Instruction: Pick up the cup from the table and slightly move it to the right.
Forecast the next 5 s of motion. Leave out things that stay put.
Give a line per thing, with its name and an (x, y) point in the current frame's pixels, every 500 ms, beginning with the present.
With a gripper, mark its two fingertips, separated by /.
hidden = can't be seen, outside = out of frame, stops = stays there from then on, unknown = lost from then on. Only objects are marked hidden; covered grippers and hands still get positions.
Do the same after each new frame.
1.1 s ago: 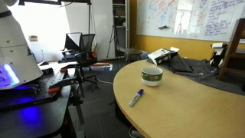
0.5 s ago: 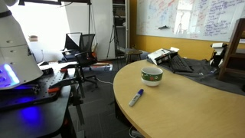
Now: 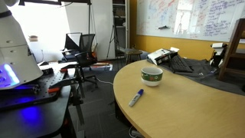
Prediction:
green and white patterned cup: (152, 76) (152, 76) (152, 76) (152, 76) (152, 76) (152, 76) (153, 76) (155, 76) (157, 76) (164, 83) (174, 91)
gripper: outside (141, 28)/(135, 27) (146, 53)/(144, 48) (147, 66)/(146, 60) (151, 68)/(149, 61) (152, 70)/(150, 63) (157, 78)/(156, 71) (159, 83)/(158, 79) (158, 80)/(158, 79) (161, 83)/(161, 82) (171, 97)/(172, 96)

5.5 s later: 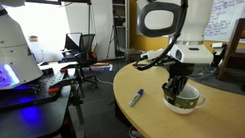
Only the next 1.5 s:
green and white patterned cup: (182, 99) (181, 105) (178, 109) (174, 109)
gripper: (172, 104)/(173, 103) (167, 109)/(169, 108) (155, 115)/(160, 112) (149, 107)/(166, 100)

